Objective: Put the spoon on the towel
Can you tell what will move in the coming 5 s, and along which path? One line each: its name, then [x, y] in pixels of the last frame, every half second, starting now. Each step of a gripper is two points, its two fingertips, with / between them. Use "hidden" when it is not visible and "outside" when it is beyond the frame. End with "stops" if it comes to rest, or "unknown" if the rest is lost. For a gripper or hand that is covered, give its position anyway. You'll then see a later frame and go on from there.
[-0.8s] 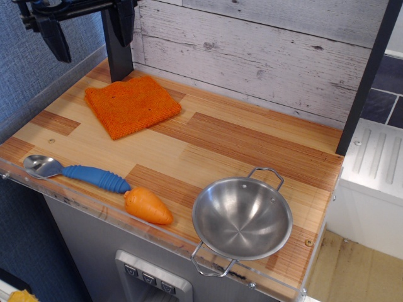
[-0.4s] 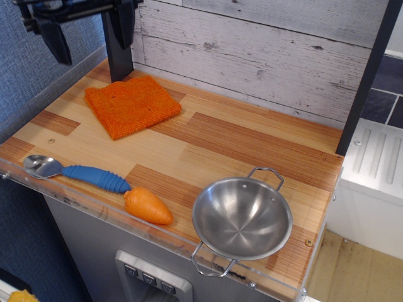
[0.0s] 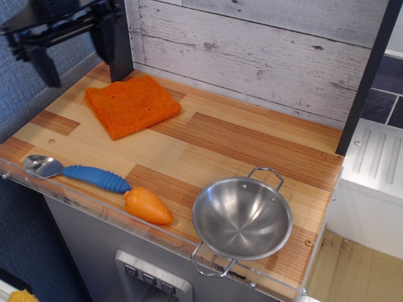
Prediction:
blue-handled spoon: [77, 174] [77, 174] [77, 174] [77, 174] [77, 174] [77, 174] [82, 171] [86, 165] [89, 144] [107, 104] [128, 100]
black robot gripper: [55, 86]/[108, 63] [57, 105]/[104, 79] [60, 139]/[103, 114] [61, 173]/[103, 148] [65, 183]/[104, 160] [72, 188]/[107, 166] [79, 186]/[106, 169] [83, 181]/[103, 167] [85, 160]/[105, 147] [102, 119]/[120, 108] [126, 113]/[143, 102]

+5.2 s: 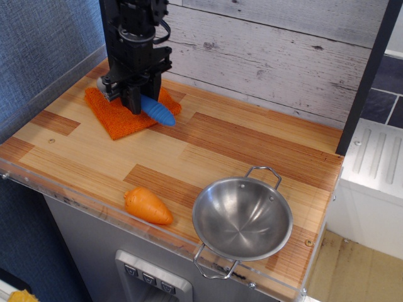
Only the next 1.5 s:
blue-handled spoon: [137, 101] [141, 108] stops
black robot gripper: [137, 114]/[153, 103] [139, 122]/[157, 111] [134, 126]/[160, 112] [125, 116]/[156, 101]

